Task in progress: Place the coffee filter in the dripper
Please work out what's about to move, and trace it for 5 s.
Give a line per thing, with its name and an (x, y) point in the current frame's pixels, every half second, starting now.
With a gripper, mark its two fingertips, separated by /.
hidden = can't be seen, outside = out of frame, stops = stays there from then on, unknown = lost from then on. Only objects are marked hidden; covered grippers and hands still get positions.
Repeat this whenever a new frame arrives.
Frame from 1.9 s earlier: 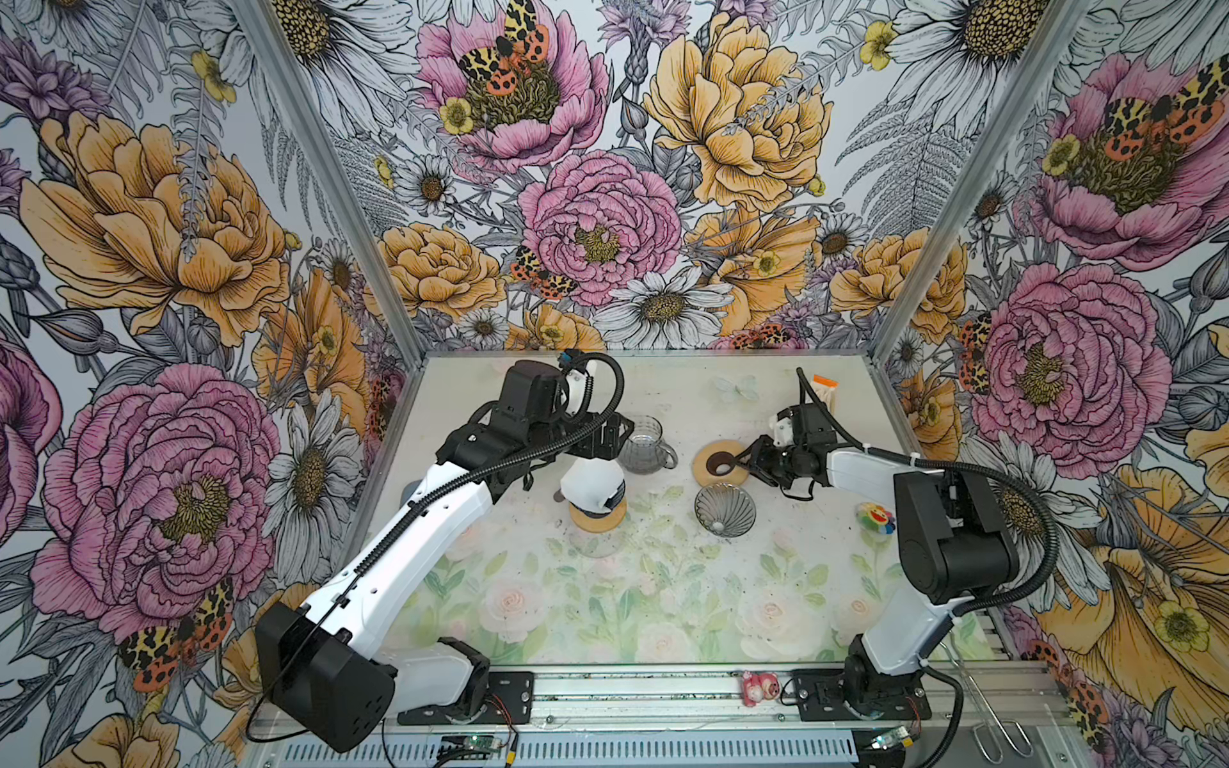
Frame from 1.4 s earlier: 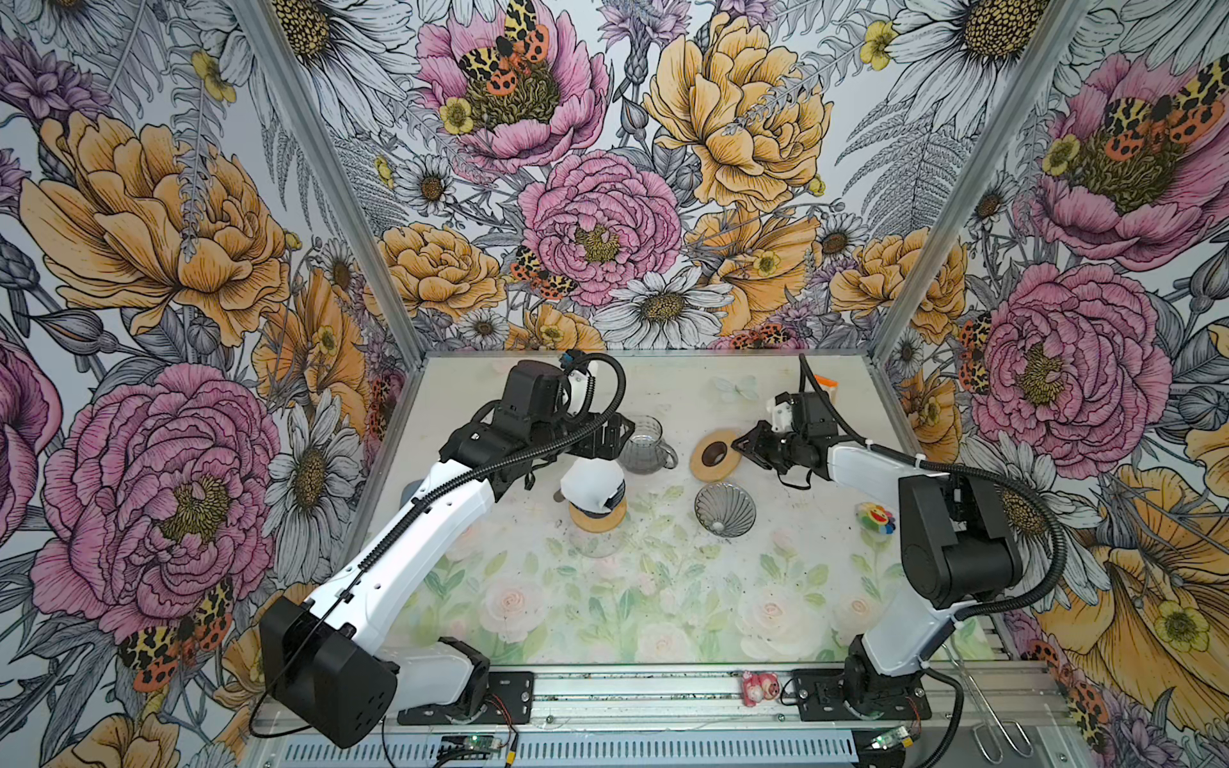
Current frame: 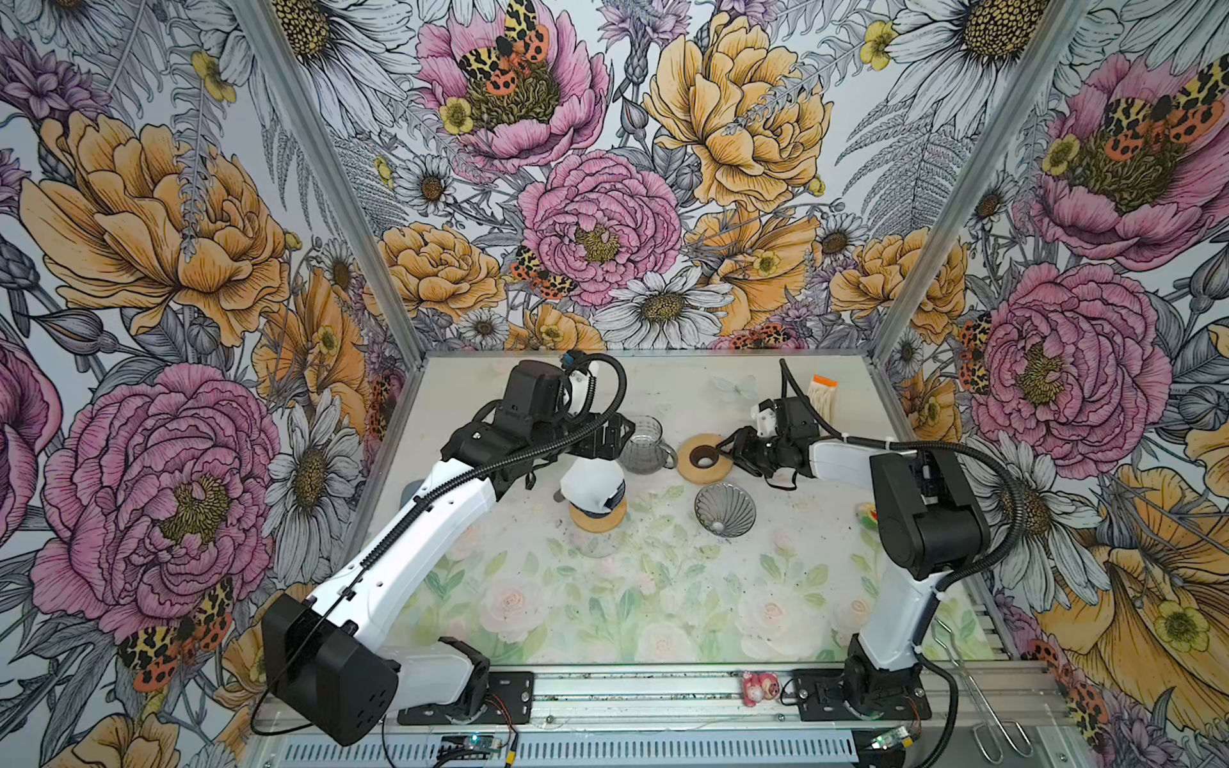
wooden dripper holder ring: (705, 459) (702, 456) (701, 453) (710, 447) (695, 420) (674, 420) (652, 419) (642, 419) stops
robot's left gripper: (587, 420)/(633, 428) (587, 420)/(633, 428) (587, 420)/(633, 428) (587, 415)/(634, 423) (587, 403)/(634, 411) (571, 401)/(618, 406) (559, 405)/(606, 408) stops
robot's right gripper: (716, 449)/(727, 458) (714, 452)/(723, 459) (714, 442)/(719, 445) (724, 433)/(727, 436) (709, 406)/(712, 409) (674, 401)/(677, 403) (653, 404)/(656, 406) (655, 402)/(658, 404) (659, 404)/(663, 407) (666, 409)/(671, 415) (675, 409)/(683, 417)

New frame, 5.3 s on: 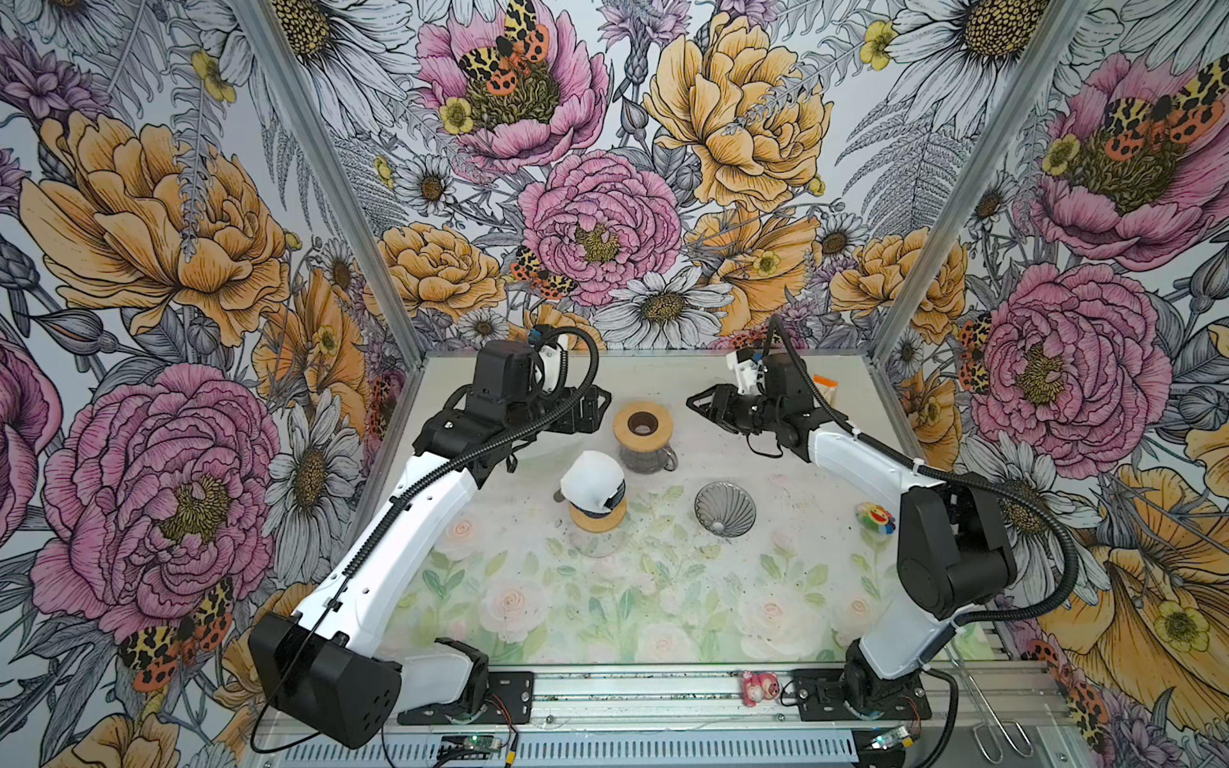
ribbed glass dripper cone: (724, 511) (724, 511) (724, 511) (724, 511) (724, 510) (722, 504) (719, 493) (716, 465) (693, 409) (657, 399) (643, 400)
robot's left gripper: (561, 394)/(609, 398) (583, 391)/(628, 404) (609, 399)/(652, 419) (618, 408)/(660, 429) (623, 416)/(664, 438) (623, 417)/(664, 439) (622, 417)/(663, 439) (622, 417)/(663, 439) (601, 404)/(644, 424) (577, 399)/(622, 414) (571, 402)/(616, 415)
robot's right gripper: (688, 402)/(699, 409) (727, 434)/(747, 439) (746, 491)/(768, 496) (741, 510)/(761, 513) (741, 513)/(752, 515) (740, 504)/(744, 505) (741, 500)/(744, 501) (738, 464)/(741, 465) (712, 408)/(715, 408) (675, 393)/(677, 394) (661, 397)/(664, 397)

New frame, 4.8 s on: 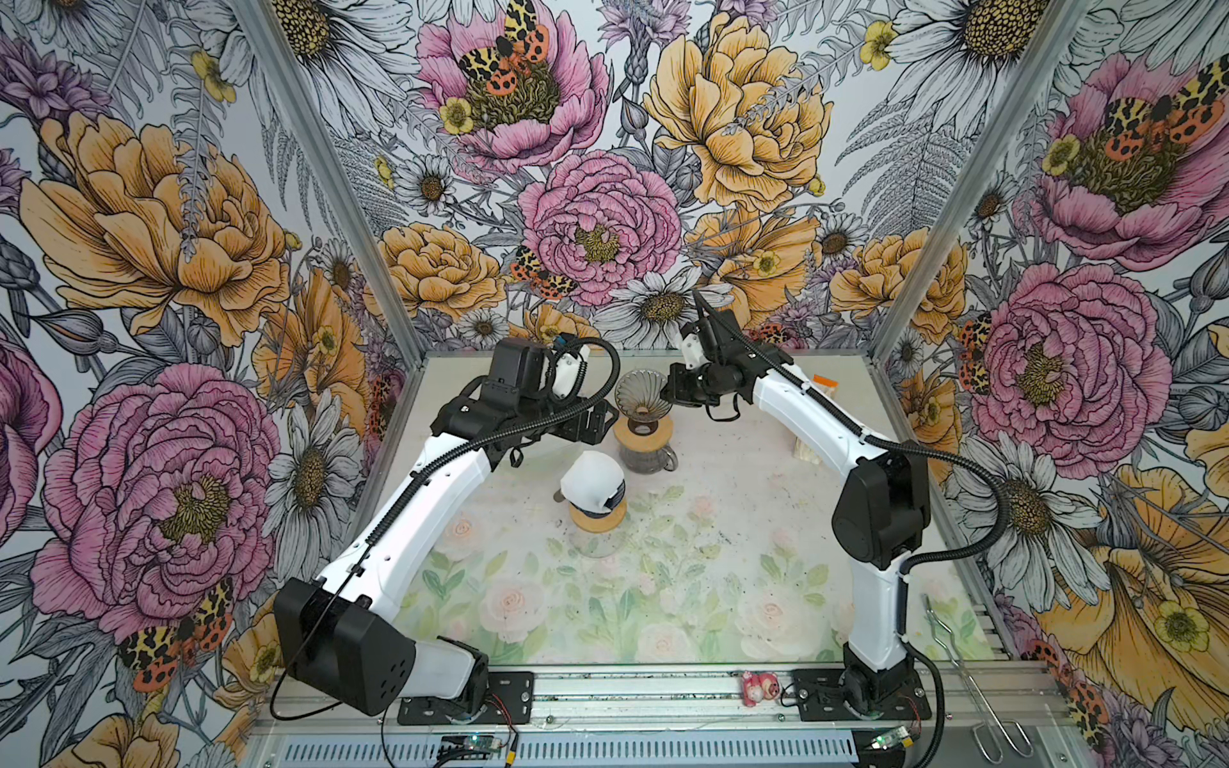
wooden dripper holder ring: (643, 426) (643, 426) (643, 426) (647, 430) (653, 434) (678, 451) (705, 475) (713, 482) stops
ribbed glass dripper cone: (643, 397) (641, 403) (643, 411) (647, 417) (653, 420) (678, 436) (707, 459) (715, 465) stops
grey glass pitcher: (645, 445) (645, 445) (645, 445) (647, 445) (651, 449) (676, 465) (703, 489) (711, 496) stops
robot's left gripper: (571, 402)/(616, 415) (571, 403)/(616, 414) (571, 403)/(616, 414) (572, 404)/(617, 415) (575, 407)/(620, 419) (593, 409)/(636, 421) (632, 415)/(673, 430) (654, 423)/(697, 436) (667, 436)/(706, 445) (680, 451)/(706, 456) (685, 457)/(701, 460)
robot's right gripper: (662, 394)/(664, 395) (662, 400)/(664, 400) (663, 407)/(666, 407) (668, 414)/(670, 414) (675, 418)/(677, 418) (700, 433)/(703, 433) (732, 460)/(734, 460) (739, 465)/(741, 465) (741, 463)/(754, 466) stops

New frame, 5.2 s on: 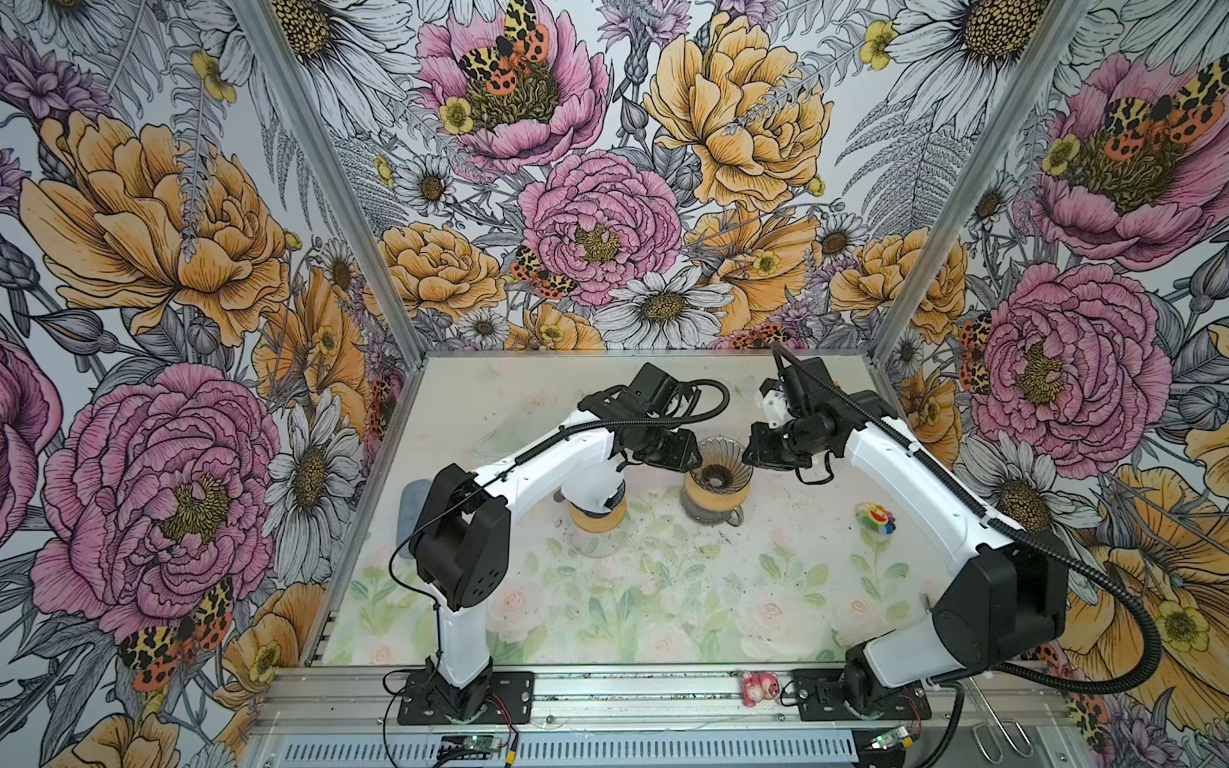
robot's left gripper: (685, 460)/(701, 463) (689, 457)/(700, 459) (693, 454)/(701, 455) (693, 453)/(698, 453) (693, 453)/(698, 454) (693, 455)/(698, 455) (693, 455)/(699, 456) (694, 456)/(700, 457) (696, 459)/(705, 461) (695, 458)/(708, 460) (696, 431)/(717, 435)
robot's right gripper: (745, 458)/(752, 459) (747, 458)/(753, 459) (746, 457)/(751, 458) (743, 456)/(747, 456) (742, 457)/(745, 457) (740, 458)/(743, 458) (740, 458)/(743, 459) (740, 462)/(743, 463) (740, 468)/(745, 470) (737, 458)/(751, 461) (756, 422)/(774, 425)

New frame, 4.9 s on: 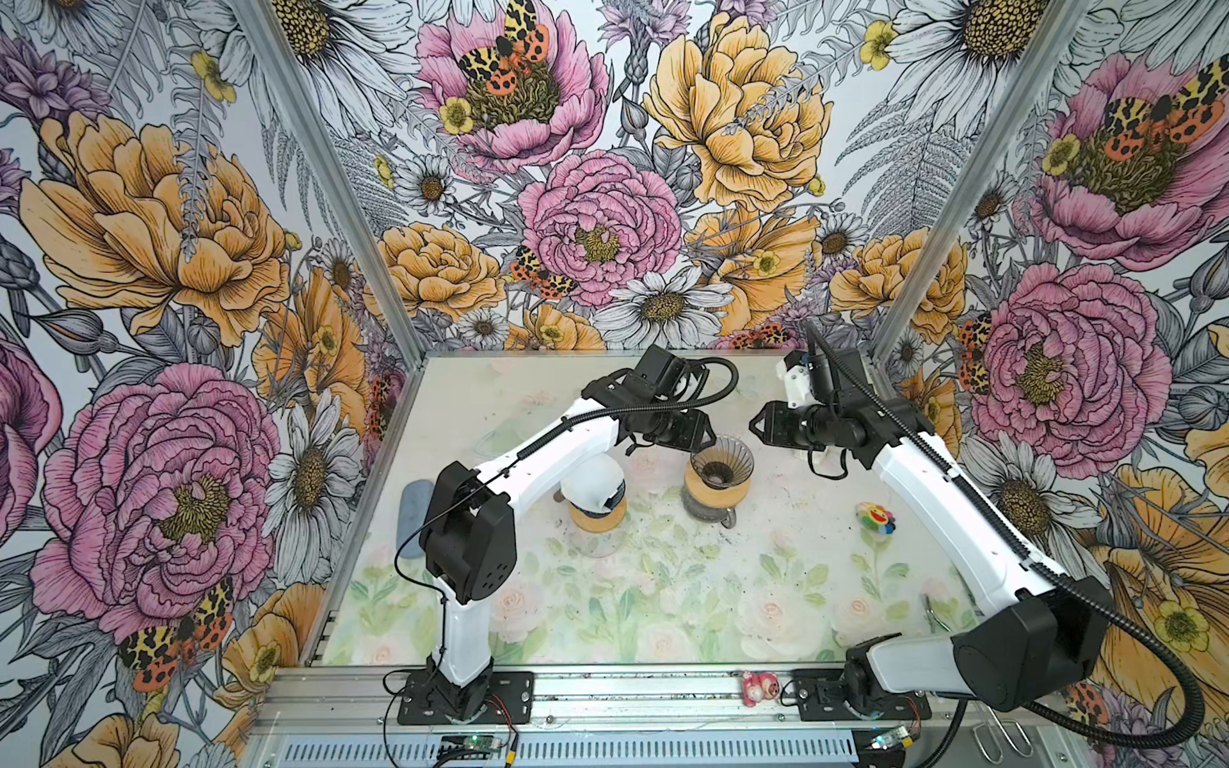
robot's left gripper: (695, 437)/(715, 441) (684, 406)/(720, 416) (647, 422)/(693, 437) (639, 420)/(684, 430) (635, 420)/(680, 429) (638, 420)/(682, 428) (639, 420)/(684, 428) (642, 418)/(685, 425) stops
robot's right gripper: (752, 425)/(769, 427) (791, 415)/(809, 419) (832, 433)/(844, 437) (827, 446)/(835, 449) (825, 442)/(832, 444) (826, 445)/(827, 446) (825, 446)/(826, 446) (827, 432)/(828, 432) (810, 404)/(820, 408) stops

